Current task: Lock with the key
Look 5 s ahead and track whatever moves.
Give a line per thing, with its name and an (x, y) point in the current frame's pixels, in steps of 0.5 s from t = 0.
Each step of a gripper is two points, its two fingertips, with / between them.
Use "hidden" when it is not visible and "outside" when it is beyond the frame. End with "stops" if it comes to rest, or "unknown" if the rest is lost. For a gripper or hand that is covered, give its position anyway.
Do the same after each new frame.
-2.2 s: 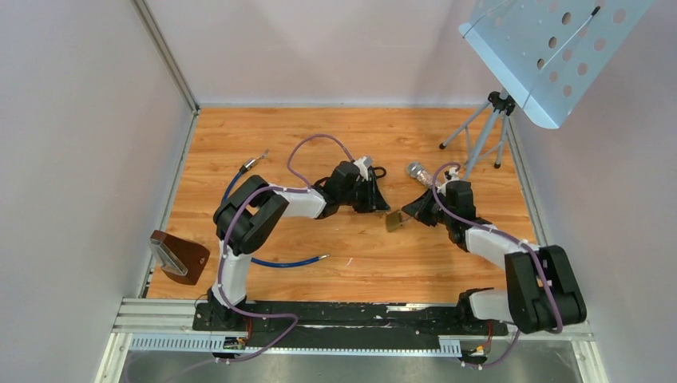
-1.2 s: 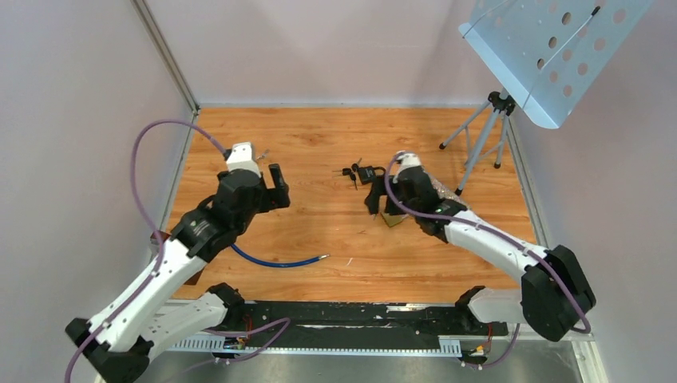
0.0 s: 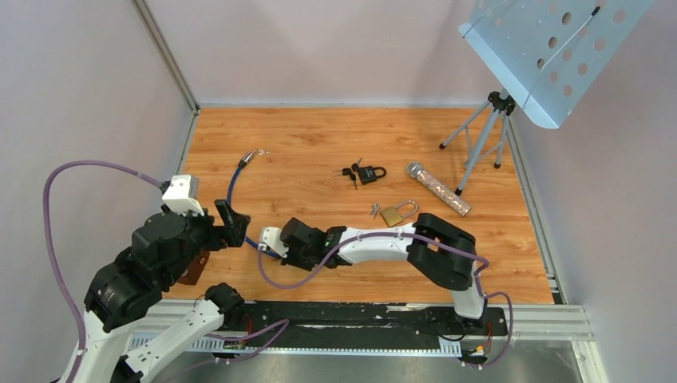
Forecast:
blue cable lock: (262, 215) (275, 211) (280, 210) (288, 210) (278, 212) (266, 211) (270, 207) (293, 190) (320, 184) (335, 174) (339, 167)
small silver keys: (262, 152) (259, 150) (260, 147) (282, 142) (306, 153) (304, 161) (301, 164) (305, 170) (336, 217) (346, 231) (344, 227)
robot's left gripper: (215, 217)/(249, 216) (251, 244)/(279, 238) (271, 245)/(290, 228) (281, 228)/(281, 227) (267, 218)/(269, 217) (255, 220)/(257, 218) (241, 226)/(264, 208) (224, 204)/(251, 199) (266, 202)/(295, 206) (311, 202)/(330, 217) (322, 183)/(342, 195)
robot's right gripper: (297, 259)/(297, 258) (305, 241)/(305, 240) (302, 249)/(303, 247) (299, 258)/(307, 243) (292, 263)/(301, 244) (286, 265)/(292, 252) (290, 254)/(291, 252) (303, 211)/(305, 210) (311, 195)/(313, 193) (333, 186)/(334, 184) (338, 182)/(339, 180)

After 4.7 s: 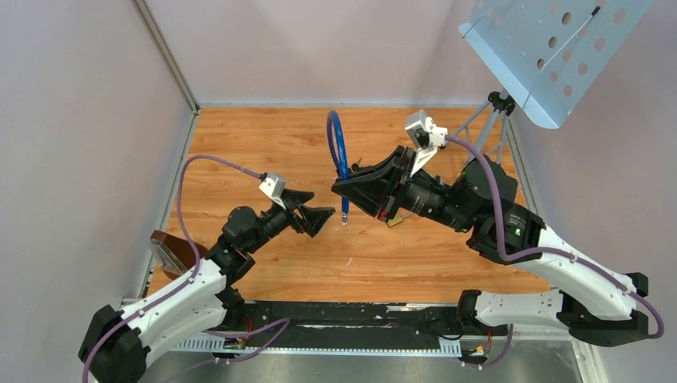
blue cable lock: (338, 166) (339, 168) (342, 171) (337, 169) (326, 166) (323, 168) (321, 170) (318, 172) (319, 168) (308, 165) (307, 164)
small silver keys: (344, 224) (345, 230) (347, 231) (348, 233) (347, 237) (350, 244) (347, 241) (342, 239) (342, 233) (341, 231) (340, 228)
robot's left gripper: (313, 193)/(333, 207) (335, 177)/(354, 192) (353, 191)/(353, 192) (343, 183)/(344, 183) (340, 193)/(341, 192) (339, 195)/(340, 194) (336, 195)/(337, 194) (334, 197)/(334, 195) (327, 196)/(327, 194) (326, 190)/(327, 189) (324, 190)/(325, 188)
robot's right gripper: (335, 184)/(336, 182) (337, 184)/(338, 182) (339, 187)/(340, 185) (336, 215)/(337, 212) (334, 191)/(336, 189) (328, 194)/(330, 192) (328, 203)/(330, 201) (327, 204)/(328, 202) (335, 202)/(343, 195) (344, 220)/(363, 198) (338, 231)/(348, 220)

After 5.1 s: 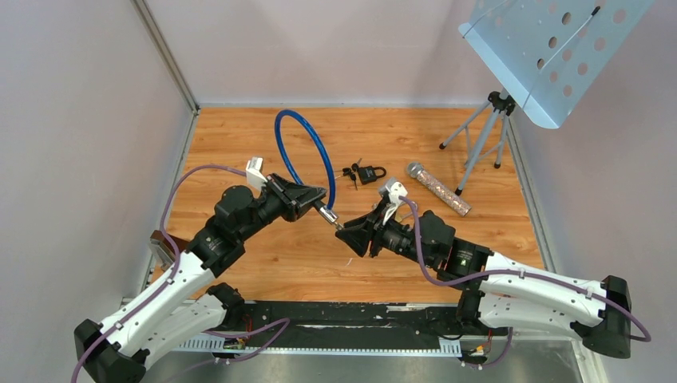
blue cable lock: (307, 164) (304, 162) (302, 160) (301, 162) (303, 162) (300, 164) (297, 163) (293, 160) (290, 164) (307, 204) (309, 212)
small silver keys: (340, 226) (338, 221) (331, 220) (322, 228) (323, 229) (321, 226) (320, 224) (319, 231) (321, 245) (332, 261) (331, 264)
robot's left gripper: (323, 190)/(324, 189) (320, 191)/(320, 189) (309, 189)/(310, 187) (304, 190)/(305, 188) (307, 190)/(308, 189) (302, 191)/(303, 189) (297, 192)/(299, 191) (282, 185)/(284, 183) (278, 184)/(280, 182) (286, 229)/(288, 228) (287, 234)/(290, 233)
robot's right gripper: (337, 232)/(344, 225) (337, 228)/(340, 224) (335, 220)/(338, 215) (333, 244)/(346, 214) (319, 227)/(326, 218) (317, 227)/(318, 225) (320, 229)/(321, 228) (322, 244)/(323, 243) (318, 241)/(320, 240) (330, 236)/(332, 235) (328, 238)/(331, 236)

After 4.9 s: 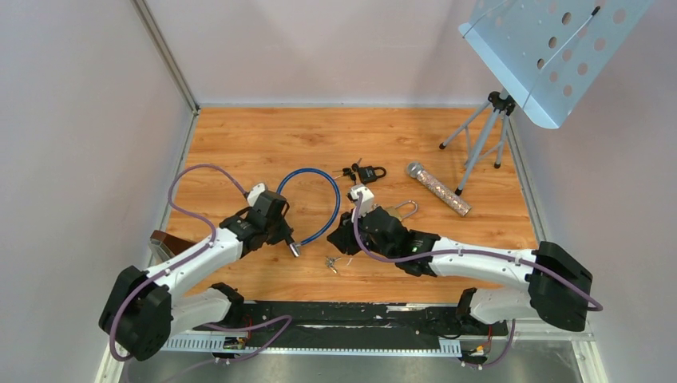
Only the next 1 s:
blue cable lock: (308, 210) (314, 224) (314, 224)
robot's left gripper: (287, 231)/(289, 230) (289, 244)/(298, 238) (261, 227)/(286, 211)
robot's right gripper: (328, 237)/(331, 236) (331, 236)/(336, 234) (359, 218)/(388, 216)

